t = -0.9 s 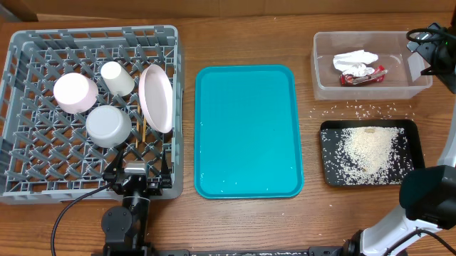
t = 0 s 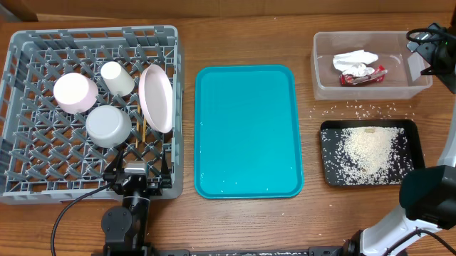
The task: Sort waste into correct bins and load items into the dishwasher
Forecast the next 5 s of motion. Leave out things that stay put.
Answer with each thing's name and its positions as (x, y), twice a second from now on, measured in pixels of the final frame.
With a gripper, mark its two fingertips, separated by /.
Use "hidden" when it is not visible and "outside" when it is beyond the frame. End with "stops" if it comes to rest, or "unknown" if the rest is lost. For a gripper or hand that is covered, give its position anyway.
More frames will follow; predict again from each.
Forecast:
robot's right gripper: (420, 50)/(452, 80) (420, 50)/(451, 80) (447, 33)/outside (439, 14)/outside (426, 27)/outside (366, 91)/(398, 105) (346, 124)/(376, 132) (342, 136)/(371, 140) (341, 140)/(370, 146) (336, 142)/(373, 143) (334, 143)/(373, 143)

